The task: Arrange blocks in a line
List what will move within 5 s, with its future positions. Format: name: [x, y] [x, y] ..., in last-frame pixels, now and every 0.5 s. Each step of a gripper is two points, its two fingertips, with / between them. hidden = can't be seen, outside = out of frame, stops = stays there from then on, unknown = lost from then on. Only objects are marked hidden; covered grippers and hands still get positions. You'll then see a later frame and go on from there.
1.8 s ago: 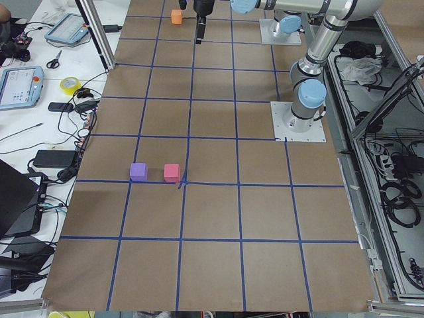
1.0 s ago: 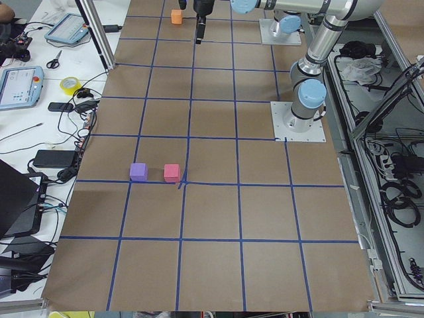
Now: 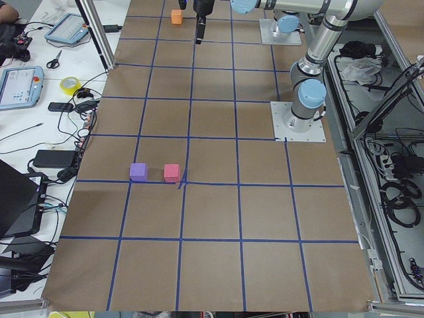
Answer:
orange block: [176, 17] [176, 17] [176, 17] [176, 17] [176, 17] [176, 17] [176, 17] [176, 17] [175, 17] [171, 26] [175, 46]
robot's right gripper: outside outside outside outside outside [178, 6]/outside [176, 16]/[178, 8] [178, 20]/[180, 12] [177, 21]/[178, 16] [173, 29]/[173, 24] [177, 50]/[178, 45]

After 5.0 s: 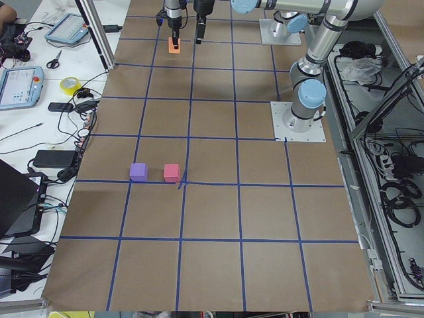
orange block: [174, 45] [178, 57] [179, 62] [179, 65] stops
robot's left gripper: [198, 44]/[198, 30] [199, 45]/[199, 31] [199, 45]/[199, 31] [198, 45]/[198, 31] [198, 44]/[198, 30] [198, 43]/[198, 29] [197, 42]/[197, 28] [198, 43]/[197, 29] [198, 44]/[197, 30] [195, 47]/[195, 33] [181, 56]/[181, 43]
robot's right gripper: [177, 49]/[178, 44] [182, 62]/[183, 56] [181, 69]/[182, 63] [181, 71]/[182, 65] [180, 70]/[182, 59] [179, 49]/[182, 40] [181, 24]/[183, 14] outside outside outside outside

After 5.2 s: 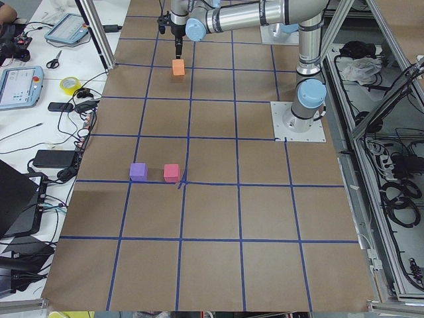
orange block: [178, 67] [178, 67] [178, 67] [178, 66] [178, 65] [173, 67] [168, 85] [163, 111] [158, 136] [157, 146] [156, 156]
robot's left gripper: [178, 59]/[178, 46] [175, 63]/[174, 52] [178, 71]/[177, 60] [179, 75]/[179, 65] [179, 72]/[178, 66] [174, 74]/[173, 68] [168, 88]/[167, 82] [161, 114]/[161, 107] [158, 143]/[159, 135] [158, 166]/[159, 156] [154, 172]/[154, 161]

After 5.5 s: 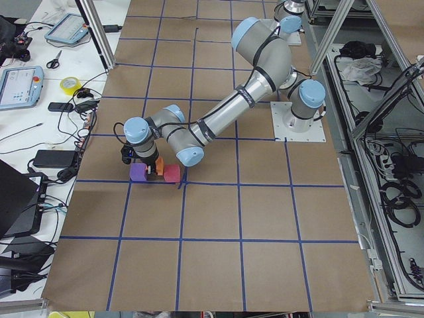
robot's left gripper: [155, 173]/[156, 163] [156, 174]/[157, 164] [156, 176]/[157, 166] [155, 178]/[156, 168] [155, 179]/[156, 169] [154, 179]/[156, 169] [155, 179]/[157, 169] [154, 180]/[157, 166] [155, 179]/[159, 161] [166, 168]/[170, 150] [186, 126]/[190, 107]

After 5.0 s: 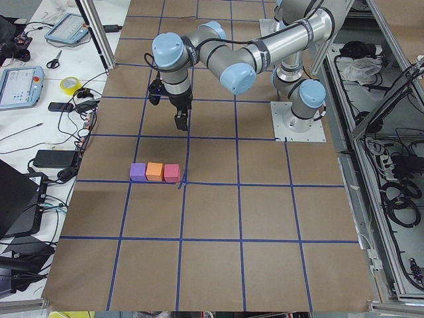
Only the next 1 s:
robot's left gripper: [185, 130]/[188, 111] [195, 80]/[196, 63] [197, 50]/[194, 36]

